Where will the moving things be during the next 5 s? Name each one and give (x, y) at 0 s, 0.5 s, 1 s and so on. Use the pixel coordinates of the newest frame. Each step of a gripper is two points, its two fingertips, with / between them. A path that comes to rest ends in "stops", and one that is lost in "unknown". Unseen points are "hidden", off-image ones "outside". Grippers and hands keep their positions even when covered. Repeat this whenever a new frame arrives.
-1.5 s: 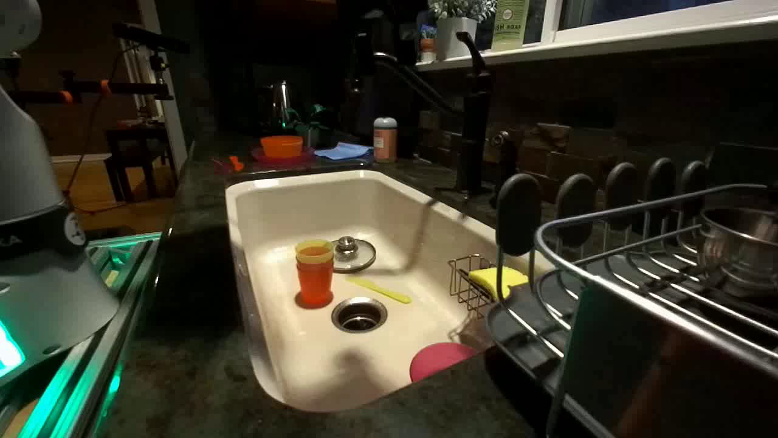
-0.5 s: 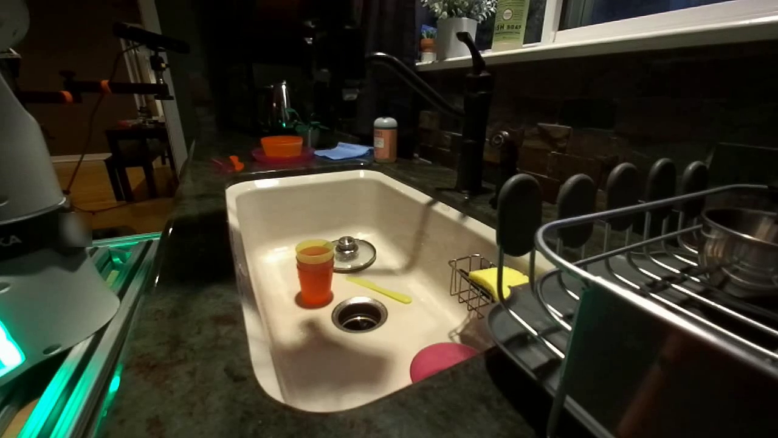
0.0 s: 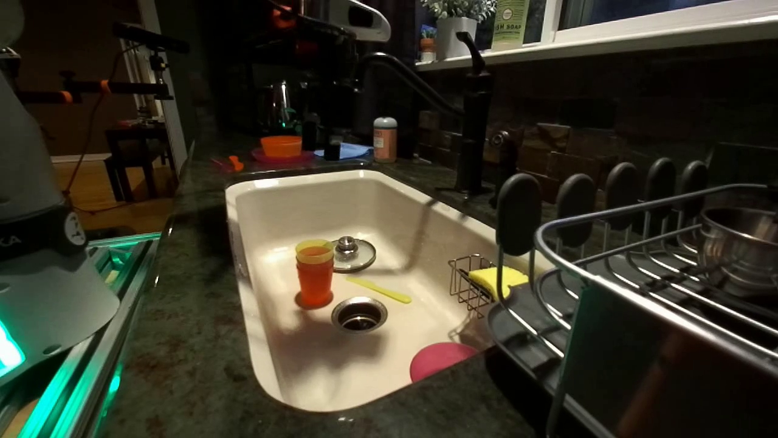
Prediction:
gripper: (332, 161)/(310, 152) (331, 177)/(309, 166) (320, 197)/(299, 183) (315, 227)/(294, 210) (330, 245)/(308, 228) (331, 261)/(310, 243) (326, 266)/(315, 256) (319, 261)/(318, 261) (322, 256)/(321, 255) (319, 248)/(319, 247) (327, 247)/(327, 246)

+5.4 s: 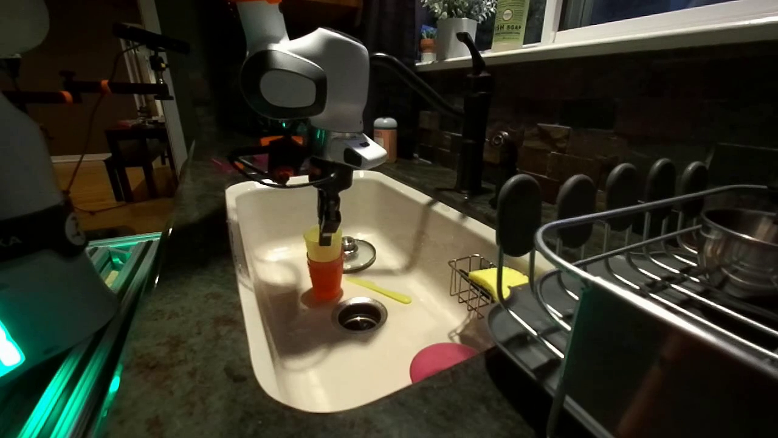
yellow-green plastic cup: (323, 252) (328, 245) (328, 226) (327, 206) (334, 188) (360, 177) (386, 166) (403, 144) (404, 144) (458, 116) (578, 25)
gripper: (325, 244)/(325, 243) (329, 236)/(329, 235) (331, 217)/(331, 216) (329, 183)/(329, 182) (329, 178)/(329, 177) (363, 169)/(362, 169) (379, 147)/(379, 147) (396, 113)/(396, 113) (395, 115)/(395, 116) (447, 86)/(447, 87) outside

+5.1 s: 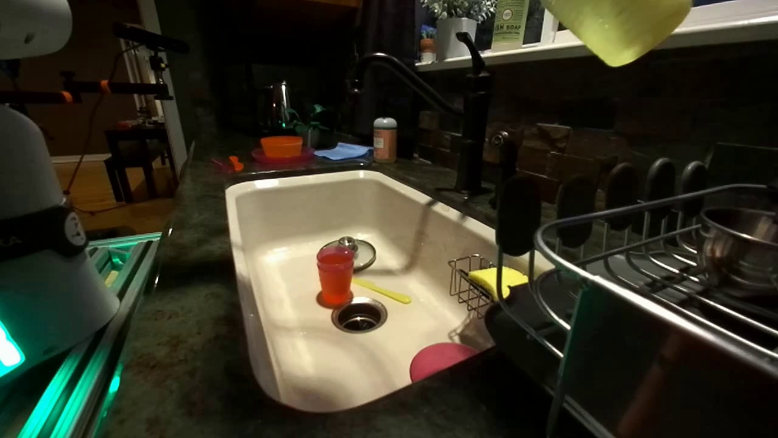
yellow-green plastic cup: (611, 0) (691, 14) (707, 80) (690, 172) (674, 265) (690, 282) (707, 287) (717, 292) stops
gripper: outside outside outside (640, 72)/(643, 74) (621, 119)/(630, 123) (605, 83)/(667, 110) (534, 40)/(593, 64) (448, 81)/(482, 90) (398, 127)/(412, 121) (397, 127)/(409, 121) (352, 159)/(358, 139)

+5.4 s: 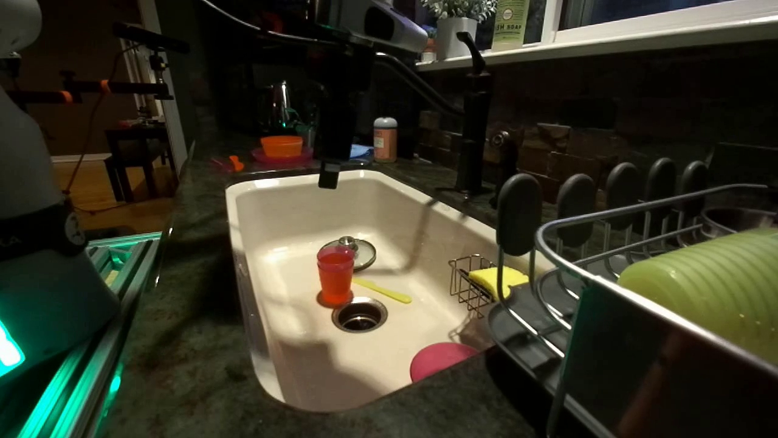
gripper: (327, 188)/(320, 162) (340, 199)/(323, 174) (317, 223)/(299, 195) (324, 258)/(303, 231) (335, 270)/(311, 246) (346, 273)/(323, 252) (341, 275)/(329, 264) (344, 274)/(332, 263) (345, 271)/(340, 266) (355, 273)/(336, 256) (361, 270)/(339, 250)

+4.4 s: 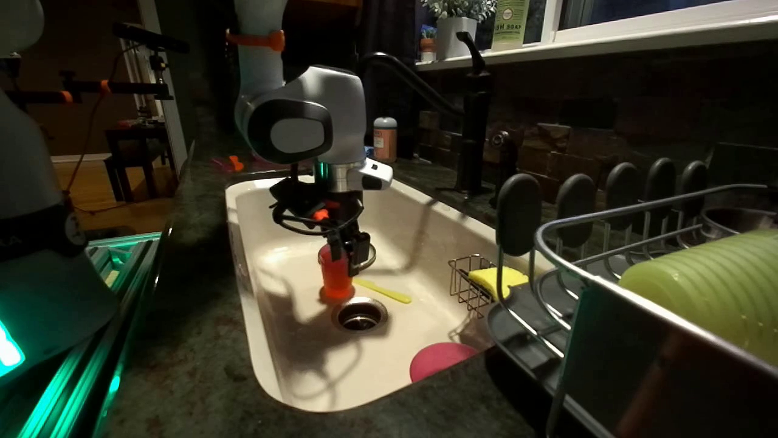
magenta plastic cup: (337, 268) (337, 268) (337, 267) (344, 263) (344, 247) (338, 239) (341, 233) (344, 223) (348, 195) (348, 154) (350, 140)
orange plastic cup: (337, 274) (337, 274) (337, 273) (344, 269) (344, 253) (337, 247) (339, 263) (340, 269) stops
gripper: (353, 273)/(337, 259) (360, 270)/(338, 250) (358, 267)/(347, 257) (357, 258)/(356, 257) (357, 242)/(356, 241) (350, 233)/(349, 232) (357, 224)/(356, 224) (356, 214)/(355, 214) (363, 183)/(361, 183) (359, 132)/(358, 133) (361, 114)/(360, 115)

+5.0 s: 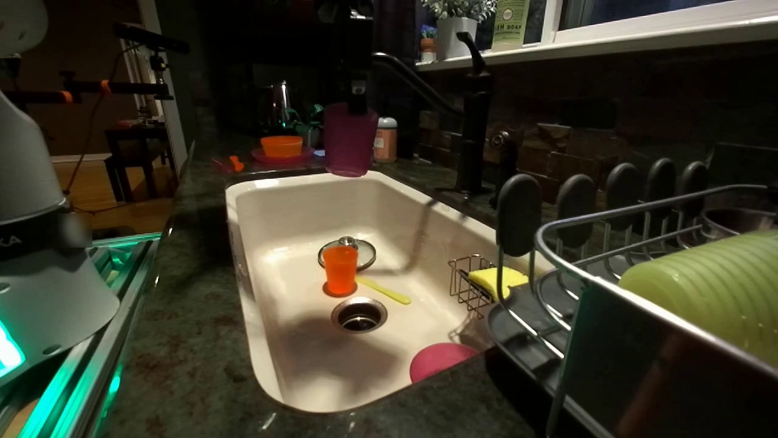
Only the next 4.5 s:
magenta plastic cup: (350, 140) (385, 101) (448, 49) (487, 24) (622, 8) (766, 30) hidden hidden hidden (768, 164)
gripper: (361, 114)/(360, 115) (393, 72)/(392, 73) outside outside outside outside outside outside outside outside

